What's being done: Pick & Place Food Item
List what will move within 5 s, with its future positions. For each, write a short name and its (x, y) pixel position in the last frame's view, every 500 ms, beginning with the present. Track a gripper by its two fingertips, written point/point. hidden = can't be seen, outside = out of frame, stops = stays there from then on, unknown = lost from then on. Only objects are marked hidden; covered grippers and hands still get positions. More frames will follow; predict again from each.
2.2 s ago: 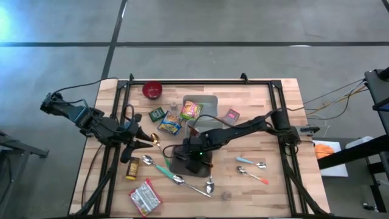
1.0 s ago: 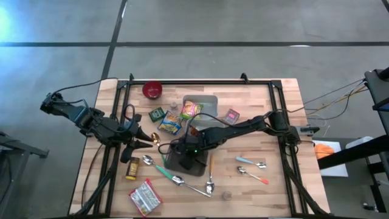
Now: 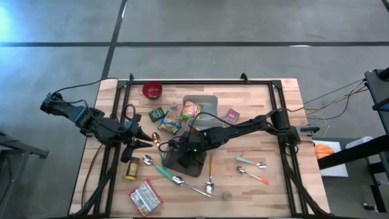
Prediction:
robot's left gripper: (154, 141)/(153, 146) (154, 141)/(153, 146) (154, 140)/(153, 145) (154, 140)/(153, 145) (154, 140)/(153, 144) (154, 139)/(154, 144) (154, 138)/(154, 142) (151, 142)/(152, 146) (153, 145)/(153, 148) (159, 151)/(159, 152) (165, 158)/(165, 159)

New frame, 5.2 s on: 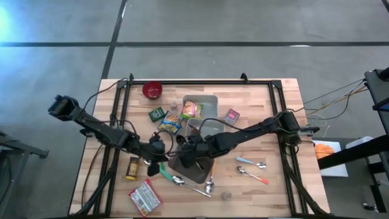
black spoon: (191, 153) (192, 157) (194, 162) (194, 163) (194, 163) (194, 164) stops
robot's left gripper: (168, 161)/(168, 161) (173, 165)/(173, 166) stops
robot's right gripper: (189, 151)/(189, 151) (194, 158)/(194, 158) (192, 162)/(192, 162) (193, 163)/(193, 163) (193, 162)/(193, 161) (194, 162)/(194, 162) (194, 162)/(194, 162) (194, 164)/(195, 164) (192, 166)/(197, 162) (193, 166)/(196, 162) (196, 169)/(196, 169)

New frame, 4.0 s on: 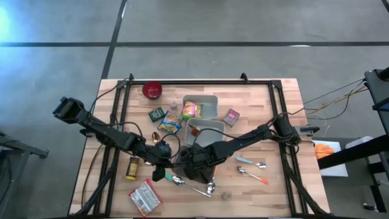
robot's left gripper: (173, 167)/(173, 168) (173, 168)/(173, 169) (173, 168)/(173, 169) (172, 168)/(172, 168) (153, 157)/(153, 158) (142, 153)/(143, 154) (130, 162)/(136, 167) (126, 166)/(134, 170) (130, 169)/(138, 173) (129, 169)/(137, 173) (131, 171)/(140, 174)
robot's right gripper: (192, 166)/(197, 162) (193, 166)/(196, 162) (196, 169)/(196, 169) (195, 166)/(195, 166) (212, 151)/(212, 151) (234, 141)/(237, 137) (238, 148)/(244, 141) stops

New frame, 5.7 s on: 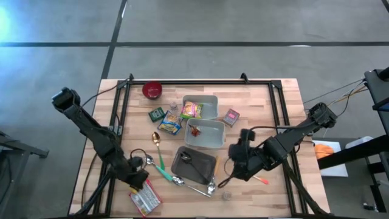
brown can with yellow lid: (137, 181) (154, 169) (166, 159) (169, 160) stops
robot's left gripper: (137, 187)/(141, 189) (156, 177)/(159, 177) (167, 167)/(169, 168) (171, 168)/(170, 170) (173, 165)/(167, 169) (172, 167)/(166, 171) (171, 167)/(164, 171) (170, 168)/(164, 172) (171, 167)/(164, 171) stops
robot's right gripper: (231, 157)/(233, 148) (207, 160)/(206, 150) (198, 160)/(196, 147) (191, 166)/(186, 147) (183, 173)/(176, 150) (180, 168)/(173, 145) (179, 165)/(172, 143) (178, 166)/(170, 145) (177, 167)/(169, 146) (176, 164)/(171, 152) (177, 165)/(172, 152)

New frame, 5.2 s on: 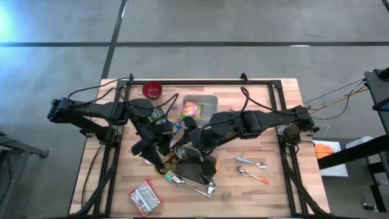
brown can with yellow lid: (171, 161) (179, 141) (188, 122) (194, 107) (194, 109) (193, 111) (191, 112) (188, 114) (185, 116) stops
robot's left gripper: (172, 162)/(162, 168) (170, 128)/(158, 142) (175, 95)/(174, 114) (179, 93)/(178, 114) (181, 100)/(176, 122) (181, 100)/(176, 122) (182, 100)/(176, 121) (186, 104)/(179, 127) (187, 108)/(180, 129) (186, 112)/(181, 125) (182, 110)/(178, 121)
robot's right gripper: (178, 164)/(173, 151) (188, 145)/(186, 130) (201, 112)/(206, 99) (198, 113)/(203, 100) (199, 116)/(203, 102) (202, 116)/(206, 102) (197, 119)/(201, 105) (195, 120)/(199, 107) (193, 121)/(197, 108) (193, 122)/(197, 109) (195, 127)/(203, 102)

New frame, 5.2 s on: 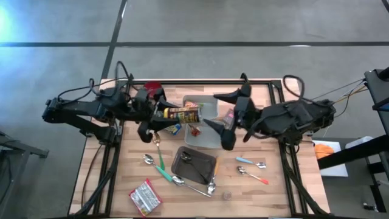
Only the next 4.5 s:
brown can with yellow lid: (183, 115) (185, 110) (191, 118) (193, 126) (194, 134) (194, 135) (194, 135) (194, 135) hidden hidden
robot's left gripper: (182, 110)/(179, 120) (184, 107)/(185, 113) (189, 114)/(190, 120) (192, 121)/(192, 129) (193, 130)/(192, 138) (195, 131)/(193, 139) (195, 132)/(193, 139) (194, 130)/(192, 138) (189, 132)/(187, 140) (189, 131)/(188, 140)
robot's right gripper: (204, 120)/(213, 98) (229, 114)/(239, 98) (230, 115)/(240, 99) (233, 116)/(243, 101) (233, 119)/(243, 104) (232, 121)/(242, 106) stops

